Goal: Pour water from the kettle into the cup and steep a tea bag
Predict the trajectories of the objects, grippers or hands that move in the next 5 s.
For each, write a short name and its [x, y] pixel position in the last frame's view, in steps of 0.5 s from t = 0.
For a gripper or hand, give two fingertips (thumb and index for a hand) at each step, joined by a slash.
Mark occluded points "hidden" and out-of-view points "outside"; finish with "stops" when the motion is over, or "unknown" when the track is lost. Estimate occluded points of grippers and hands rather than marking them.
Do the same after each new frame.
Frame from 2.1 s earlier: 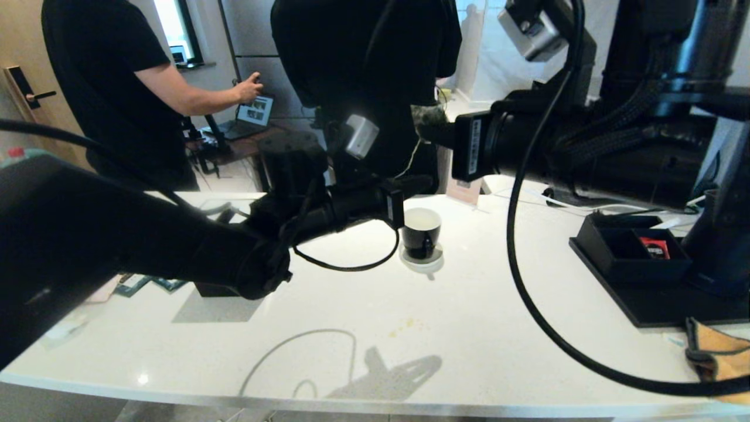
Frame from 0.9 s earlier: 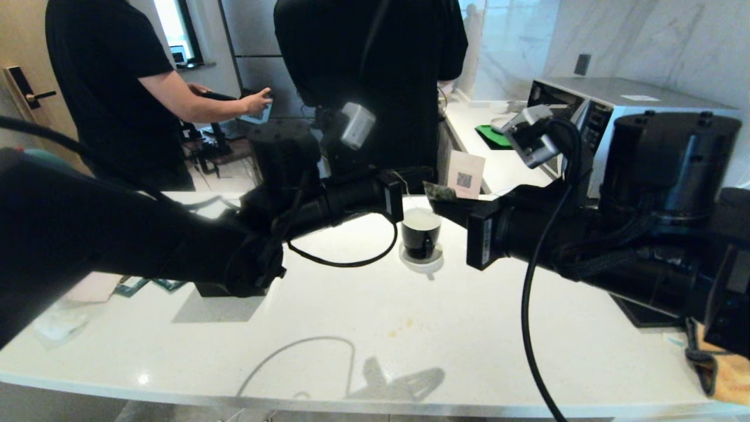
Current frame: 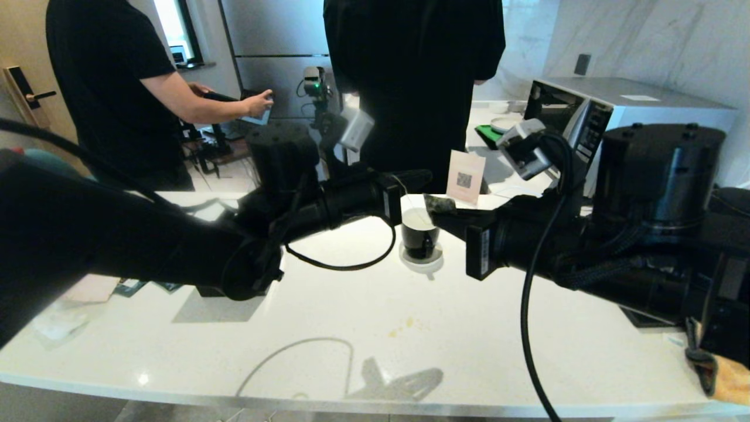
tea bag: [439, 206] [370, 222] [370, 226] [408, 258] [369, 231] [368, 229] [369, 229] [412, 279] [411, 280] [398, 249] [386, 217]
hand on the right: [272, 101]/[271, 90] [273, 101]/[272, 90] [273, 101]/[272, 90] [268, 92]/[267, 82] [268, 85]/[265, 76] [273, 89]/[271, 80] [280, 96]/[280, 88] [285, 102]/[285, 94] [288, 107]/[289, 100] [291, 110]/[292, 104] [293, 114]/[295, 108]
hand on the left: [206, 88]/[212, 91] [207, 88]/[213, 91] [206, 88]/[212, 91] [203, 90]/[209, 94] outside [207, 96]/[213, 101] [214, 98]/[219, 104] [220, 100]/[224, 106] [225, 101]/[230, 108] [229, 103]/[233, 110] [232, 104]/[237, 113]
robot's right gripper: [435, 215]/[440, 213] [420, 218]/[457, 201] [438, 197]/[494, 182] [494, 159]/[563, 152] [563, 146]/[596, 143] [717, 140]/[719, 140] outside outside outside outside outside

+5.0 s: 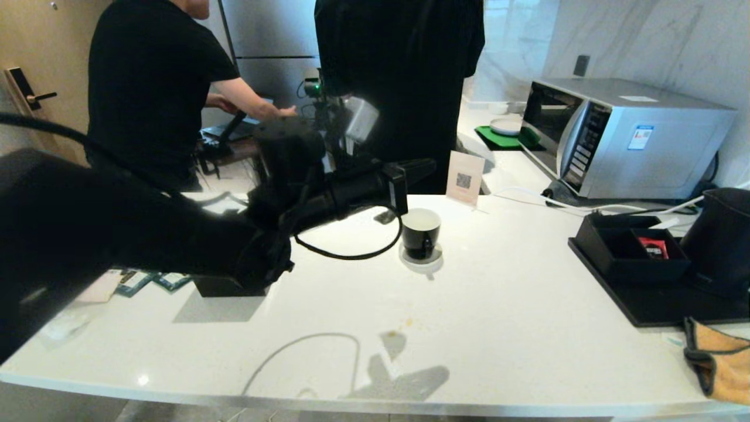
tea bag: [386, 217] [421, 234] [404, 205] [401, 195] [415, 226] [431, 239] [429, 233] [427, 228] [421, 221] [411, 214] [423, 194]
hand on the right: [293, 114]/[295, 108] [293, 116]/[296, 111] [293, 119]/[297, 113] [296, 115]/[299, 108] [294, 110]/[297, 103] [292, 107]/[294, 99] [290, 105]/[291, 96] [287, 102]/[287, 94] [283, 102]/[282, 93] [279, 103]/[278, 95] [276, 107]/[277, 99]
robot's left gripper: [435, 157]/[436, 157] [434, 141]/[435, 141] [432, 127]/[433, 127] [433, 143]/[434, 144] [431, 164]/[431, 165] [435, 172]/[436, 172] [439, 169]/[440, 170] [439, 161]/[440, 162] [438, 156]/[439, 156] [438, 147]/[439, 148] [438, 106]/[439, 107]

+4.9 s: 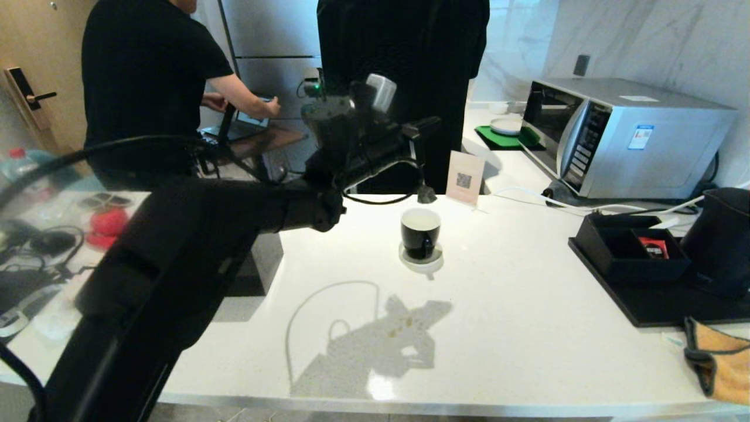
tea bag: [425, 193] [407, 200] [369, 224] [345, 242] [339, 250] [346, 247] [363, 236] [380, 226] [411, 209] [419, 230] [423, 238]
hand on the right: [277, 105]/[277, 97] [274, 114]/[277, 108] [280, 118]/[285, 112] [288, 124]/[294, 120] [292, 134]/[303, 132] [288, 133]/[298, 130] [279, 123]/[286, 119] [269, 113]/[274, 107] [273, 97]/[275, 90] stops
robot's left gripper: [438, 113]/[439, 114] [423, 111]/[424, 111] [378, 142]/[379, 143] [355, 160]/[356, 160] [354, 157]/[355, 157] [356, 157]/[357, 158] [363, 149]/[365, 149] [395, 131]/[397, 132] [428, 141]/[429, 141] [445, 172]/[446, 173] [451, 195]/[453, 196]

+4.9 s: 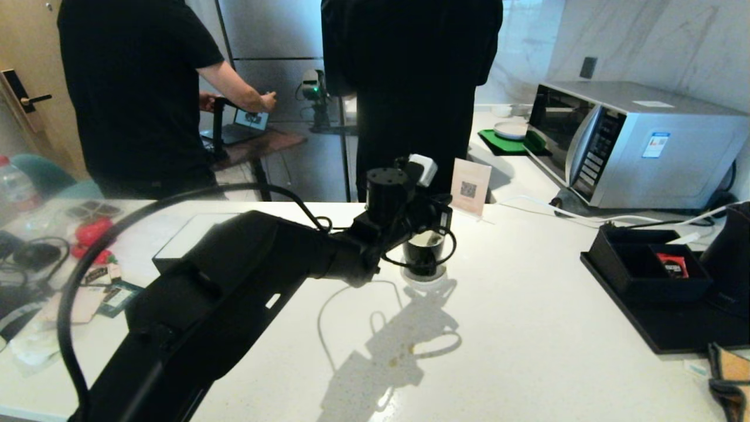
tea bag: [422, 237] [425, 242] [427, 242] [431, 238] [432, 224] [438, 221] [441, 226] [435, 230] [428, 237] stops
hand on the right: [273, 101]/[275, 93] [278, 102]/[277, 94] [279, 105]/[279, 98] [281, 101]/[283, 106] [284, 101]/[285, 112] [286, 103]/[287, 113] [286, 108]/[285, 117] [287, 112]/[284, 121] stops
robot's left gripper: [450, 191]/[451, 192] [452, 199]/[453, 199] [451, 205]/[453, 205] [452, 187]/[453, 187] [451, 154]/[452, 155] [451, 147]/[452, 147] [452, 159]/[453, 160] [449, 169]/[450, 170] [442, 183]/[443, 183] [438, 195]/[439, 195] [438, 186]/[439, 187]

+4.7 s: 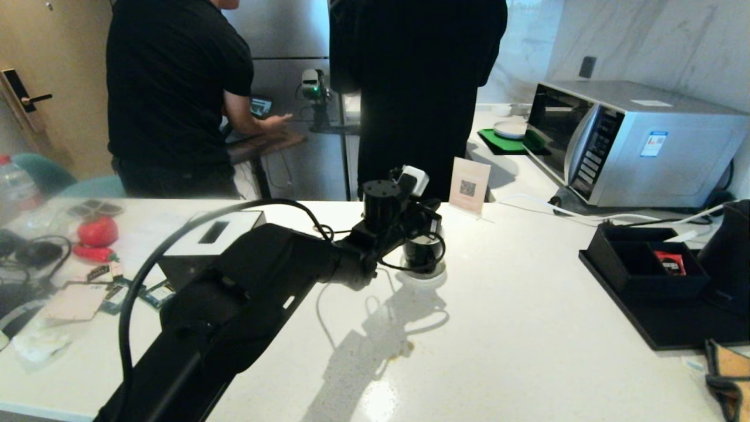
tea bag: [424, 241] [424, 232] [424, 223] [413, 222] [418, 233] [419, 231] [419, 226] [420, 222] [408, 202] [413, 196] [390, 174]
hand on the right: [292, 115]/[286, 122] [292, 111]/[288, 120] [292, 108]/[289, 117] [292, 106]/[291, 115] [293, 105]/[292, 115] [289, 104]/[289, 108] [286, 103]/[285, 99] [282, 102]/[281, 91] [276, 97]/[276, 85] [272, 92]/[271, 80] [273, 88]/[272, 77]
robot's left gripper: [439, 196]/[440, 197] [436, 176]/[437, 177] [432, 156]/[433, 156] [427, 156]/[428, 157] [428, 170]/[430, 171] [433, 188]/[434, 188] [434, 184]/[435, 185] [428, 156]/[429, 157] [419, 130]/[420, 130] [417, 123]/[418, 123] [390, 92]/[391, 93]

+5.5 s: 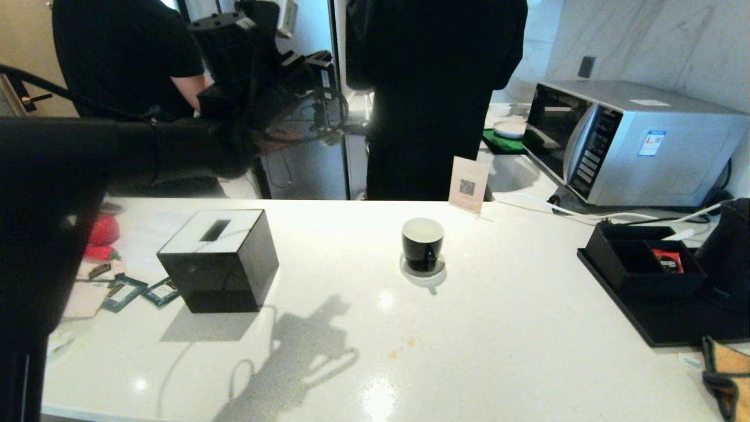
tea bag: [332, 136] [298, 132] [238, 156] [189, 186] [176, 214] [184, 229] [202, 229] [212, 230] [212, 234] [212, 239] [212, 241]
hand on the right: [273, 94]/[273, 82] [275, 96]/[276, 85] [279, 91]/[278, 80] [282, 91]/[280, 79] [282, 91]/[280, 79] [281, 89]/[279, 77] [279, 87]/[276, 74] [275, 81]/[271, 68] [279, 84]/[277, 75] [285, 95]/[286, 87] [288, 101]/[288, 93]
robot's left gripper: [327, 49]/[328, 49] [286, 39]/[287, 39] [230, 70]/[231, 71] [186, 111]/[187, 111] [173, 144]/[174, 144] [178, 169]/[180, 169] [187, 176]/[188, 176] [194, 171]/[195, 171] [206, 178]/[207, 178] [207, 183]/[208, 183] [197, 187]/[218, 188]

